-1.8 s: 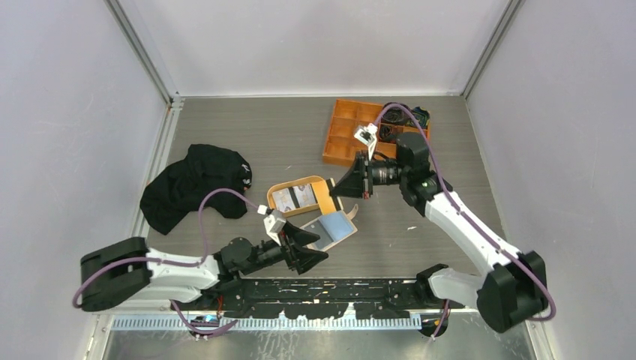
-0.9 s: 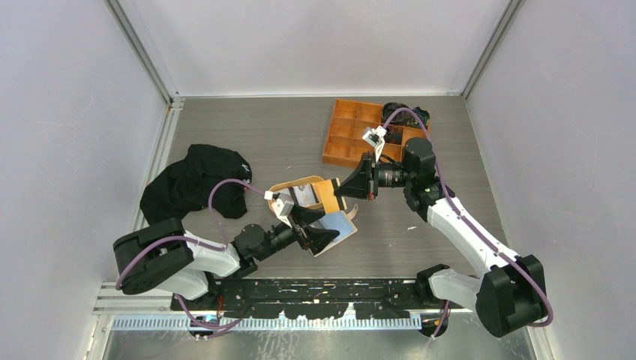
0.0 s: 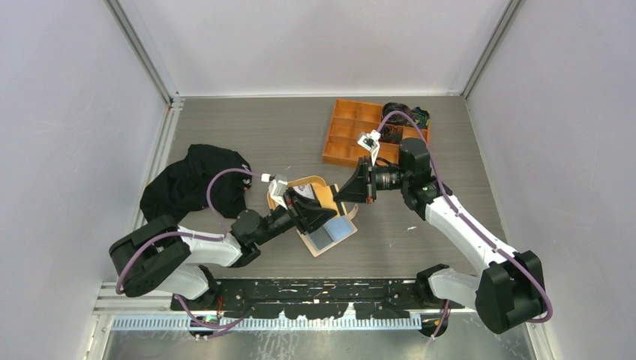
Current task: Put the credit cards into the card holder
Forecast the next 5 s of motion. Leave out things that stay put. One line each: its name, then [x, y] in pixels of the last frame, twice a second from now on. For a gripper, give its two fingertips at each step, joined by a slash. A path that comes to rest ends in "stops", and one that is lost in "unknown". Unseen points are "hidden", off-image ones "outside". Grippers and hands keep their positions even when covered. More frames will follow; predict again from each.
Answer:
orange card with black stripe: [331, 201] [331, 206] [334, 212] [338, 214] [338, 217] [336, 217] [335, 219] [333, 223] [332, 228] [329, 232] [330, 235]
robot's left gripper: [334, 206]/[336, 210] [334, 214]/[334, 214] [337, 220]/[337, 220] [312, 220]/[317, 227] [286, 224]/[298, 226] [291, 241]/[303, 237] [294, 245]/[306, 240] [301, 241]/[312, 236] [298, 239]/[308, 236] [300, 234]/[308, 231] [300, 233]/[308, 231]
robot's right gripper: [333, 197]/[333, 197] [336, 203]/[337, 190] [336, 206]/[336, 206] [342, 203]/[342, 203] [340, 209]/[340, 209] [338, 209]/[338, 209] [337, 216]/[337, 216] [334, 217]/[334, 217] [333, 222]/[334, 222] [330, 225]/[330, 225] [332, 228]/[332, 228]

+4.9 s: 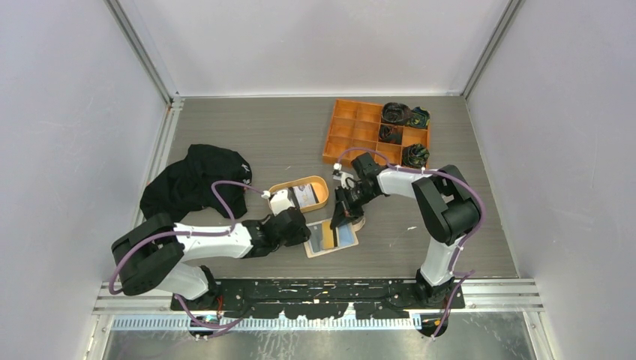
robot's left gripper: [300, 233]/[308, 231] [302, 231]/[310, 229] [299, 237]/[310, 235] [334, 241]/[342, 242] [342, 241]/[351, 242] [341, 237]/[350, 238] [338, 237]/[347, 238] [330, 236]/[339, 236] [323, 234]/[332, 235] [295, 234]/[306, 234] [302, 231]/[311, 230]
robot's right gripper: [332, 228]/[332, 228] [330, 230]/[330, 230] [329, 230]/[332, 230] [330, 230]/[332, 230] [330, 230]/[332, 230] [330, 229]/[332, 230] [329, 228]/[333, 229] [327, 226]/[335, 228] [334, 220]/[344, 221] [355, 230]/[355, 217] [342, 229]/[342, 229]

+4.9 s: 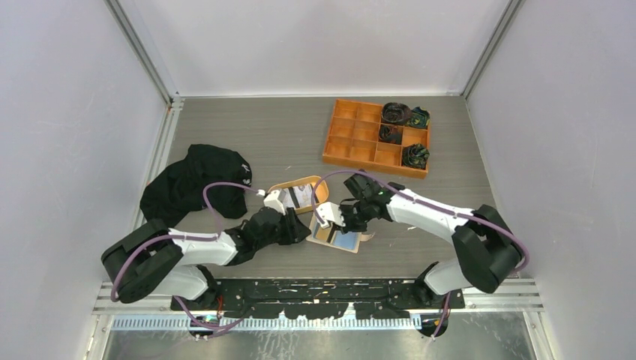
robot's left gripper: [301, 231]/[310, 230] [309, 230]/[316, 229] [312, 235]/[317, 235] [312, 237]/[318, 238] [277, 215]/[297, 221] [280, 203]/[301, 207] [274, 195]/[296, 195] [249, 208]/[267, 202] [259, 209]/[272, 203] [267, 209]/[272, 207] [272, 206]/[274, 206]
robot's right gripper: [342, 230]/[342, 230] [337, 225]/[337, 225] [338, 225]/[338, 222] [347, 222]/[347, 209] [349, 215]/[354, 195] [341, 205]/[351, 182] [332, 194]/[345, 180] [293, 178]/[310, 171] [286, 191]/[301, 188] [287, 193]/[298, 192] [282, 195]/[290, 196]

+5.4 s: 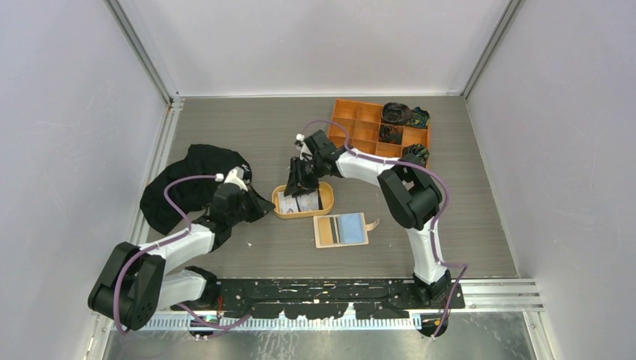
orange credit card: hidden hidden hidden hidden hidden hidden hidden [296, 194] [298, 192] [305, 184] [311, 184]
robot's left gripper: [273, 206]/[274, 205] [276, 206]/[277, 206] [277, 207]/[278, 206] [278, 208]/[279, 207] [278, 208]/[279, 208] [278, 208]/[280, 208] [274, 205]/[276, 204] [270, 214]/[272, 213] [269, 215]/[271, 214] [270, 219]/[277, 216] [281, 211]/[287, 209]
robot's right gripper: [285, 195]/[292, 196] [289, 197]/[299, 197] [288, 193]/[296, 195] [283, 194]/[287, 196] [285, 200]/[291, 201] [283, 202]/[288, 203] [288, 201]/[289, 201] [290, 193]/[292, 194] [297, 192]/[298, 193] [306, 184]/[306, 184] [317, 181]/[317, 181]

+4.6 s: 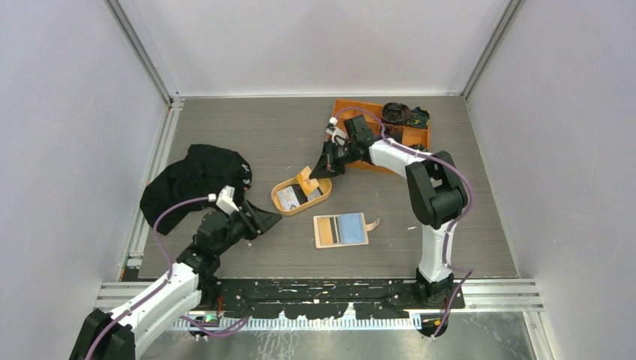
orange card with black stripe: [328, 231] [328, 231] [328, 231] [328, 231] [328, 231] [328, 231] [328, 231] [326, 234] [323, 239] stops
orange credit card: [307, 181] [313, 185] [317, 189] [318, 197] [315, 206] [316, 227] [321, 234] [324, 235] [323, 237] stops
open beige card holder with blue sleeves: [341, 230] [341, 230] [341, 230] [341, 230] [341, 230] [341, 230] [341, 230] [339, 233] [336, 238] stops
robot's left gripper: [272, 220]/[280, 215] [287, 214]/[293, 213] [304, 203]/[309, 204] [311, 195]/[313, 195] [311, 199]/[311, 199] [311, 222]/[312, 222] [317, 231]/[317, 231] [322, 226]/[323, 226] [320, 224]/[320, 224] [318, 233]/[318, 233] [321, 233]/[322, 233]
robot's right gripper: [310, 178]/[310, 178] [319, 185]/[319, 185] [322, 184]/[322, 184] [319, 190]/[319, 190] [326, 199]/[326, 194] [362, 235]/[359, 207] [368, 225]/[368, 203] [366, 229]/[364, 211] [361, 235]/[355, 222] stops

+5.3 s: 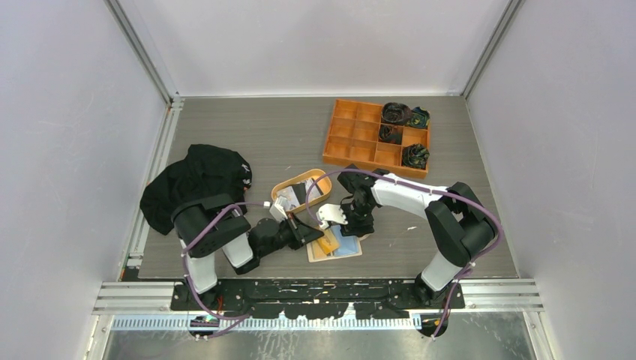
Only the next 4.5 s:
robot's right gripper: [359, 236]/[354, 223] [359, 237]/[354, 224] [359, 237]/[354, 224] [356, 238]/[351, 225] [355, 238]/[351, 225] [352, 239]/[348, 223] [348, 234]/[342, 211] [333, 245]/[332, 244] [320, 257]/[319, 257] [324, 252]/[324, 251]

